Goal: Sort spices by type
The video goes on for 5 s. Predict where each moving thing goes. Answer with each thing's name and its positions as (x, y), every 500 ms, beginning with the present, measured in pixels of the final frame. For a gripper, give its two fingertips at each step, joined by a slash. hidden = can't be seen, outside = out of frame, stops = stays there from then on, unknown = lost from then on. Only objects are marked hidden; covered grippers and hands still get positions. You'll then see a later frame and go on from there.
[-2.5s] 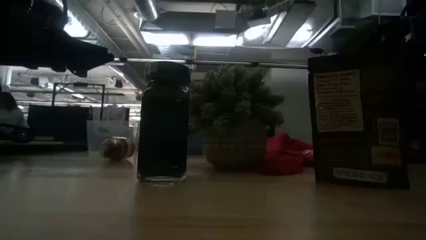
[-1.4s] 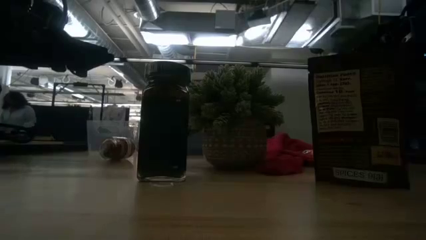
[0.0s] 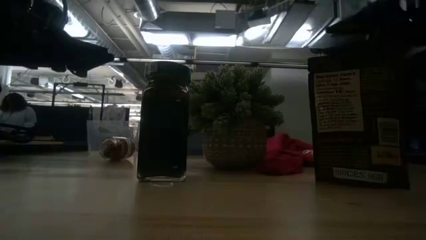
robot's left gripper: (113, 59)/(107, 54) (113, 59)/(107, 54) (113, 59)/(107, 54) (113, 58)/(107, 54) (113, 58)/(107, 54) (113, 59)/(107, 54) (113, 58)/(107, 54) (113, 59)/(107, 54) (113, 54)/(108, 49) (113, 35)/(109, 28) (116, 35)/(115, 28)
robot's right gripper: (321, 33)/(320, 53) (316, 75)/(331, 81) (321, 123)/(339, 123) (329, 141)/(346, 139) (334, 151)/(348, 148) (324, 151)/(335, 149) (310, 147)/(320, 145) (274, 112)/(284, 114) (234, 83)/(241, 89) (201, 88)/(207, 92) (193, 98)/(199, 101)

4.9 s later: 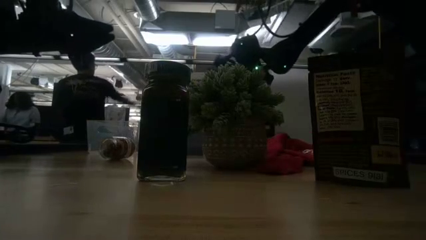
robot's left gripper: (114, 36)/(114, 29) (134, 25)/(137, 18) (171, 51)/(176, 49) (172, 71)/(173, 72) (171, 72)/(175, 71) (179, 92)/(183, 91) (187, 93)/(189, 91) (191, 93)/(192, 92) (191, 92)/(192, 92) (189, 90)/(192, 90) (178, 103)/(182, 103)
robot's right gripper: (193, 96)/(200, 99) (191, 96)/(197, 100) (191, 96)/(197, 100) (191, 97)/(197, 100) (189, 95)/(194, 99) (188, 91)/(190, 95) (189, 93)/(190, 96) (189, 95)/(191, 98) (190, 95)/(191, 99) (191, 100)/(196, 105) (198, 96)/(205, 99)

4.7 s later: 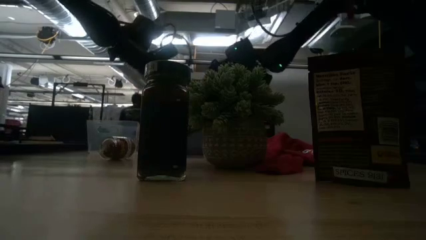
robot's left gripper: (184, 94)/(187, 94) (181, 112)/(185, 112) (184, 123)/(190, 122) (184, 125)/(189, 125) (184, 125)/(189, 125) (183, 125)/(188, 126) (183, 119)/(190, 121) (177, 103)/(184, 102) (125, 116)/(138, 109) (112, 129)/(127, 124) (112, 152)/(127, 150)
robot's right gripper: (191, 101)/(197, 105) (202, 88)/(209, 91) (218, 74)/(223, 78) (227, 65)/(232, 69) (230, 66)/(235, 71) (233, 67)/(237, 72) stops

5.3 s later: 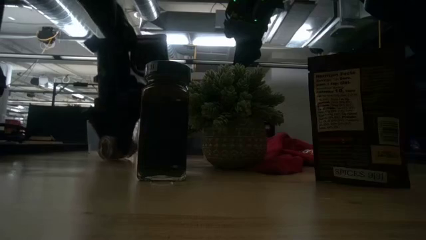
small clear jar of reddish spice: (117, 148) (128, 123) (142, 95) (142, 105) (142, 115) (142, 124) (141, 125) (141, 126) (141, 128) (140, 131) (140, 132)
robot's left gripper: (114, 153)/(123, 153) (129, 128)/(138, 124) (140, 97)/(150, 96) (137, 105)/(148, 106) (140, 123)/(152, 123) (135, 128)/(147, 129) (135, 127)/(147, 127) (136, 128)/(148, 128) (133, 135)/(145, 136) (134, 134)/(146, 135) (134, 134)/(148, 136)

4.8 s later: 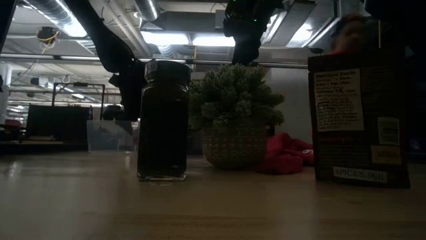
brown spice pouch: (358, 120) (358, 120) (358, 120) (358, 120) (358, 120) (358, 120) (358, 120) (358, 120) (334, 121) (305, 98) (263, 72)
robot's left gripper: (134, 134)/(148, 135) (135, 129)/(149, 130) (142, 105)/(155, 105) (160, 89)/(166, 82) (161, 86)/(164, 80) (162, 81)/(161, 73) (161, 75)/(157, 66) (161, 74)/(156, 65) (171, 59)/(165, 47) (176, 36)/(163, 18) (199, 24)/(186, 8)
robot's right gripper: (233, 66)/(236, 72) (235, 66)/(238, 72) (242, 66)/(244, 73) (249, 45)/(246, 61) outside/(263, 25) outside (373, 51)/(364, 58) (372, 79)/(366, 80) (342, 84)/(341, 83) (312, 64)/(312, 64) (275, 40)/(274, 41)

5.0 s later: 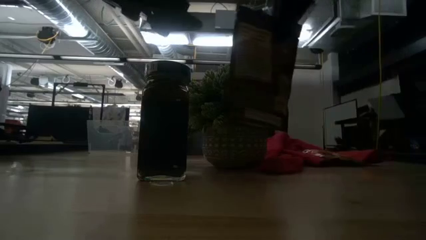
brown spice pouch: (263, 72) (235, 65) (231, 67) (236, 76) (274, 118) (307, 153) (322, 168) stops
robot's left gripper: (199, 24)/(186, 8) (211, 24)/(200, 5) (227, 49)/(221, 38) (227, 40)/(227, 39) (222, 19)/(221, 19) (208, 18)/(208, 18) (198, 36)/(198, 36) (198, 37)/(198, 36) (198, 37)/(197, 37) (197, 38)/(197, 37) (195, 35)/(195, 34)
robot's right gripper: (275, 40)/(274, 41) (252, 38)/(252, 39) (245, 38)/(245, 38) (245, 38)/(245, 38) (262, 35)/(261, 36) (261, 35)/(259, 37) (316, 44)/(305, 55) (376, 103)/(352, 103) (369, 141)/(345, 137) (342, 157)/(320, 149) (352, 188)/(330, 180)

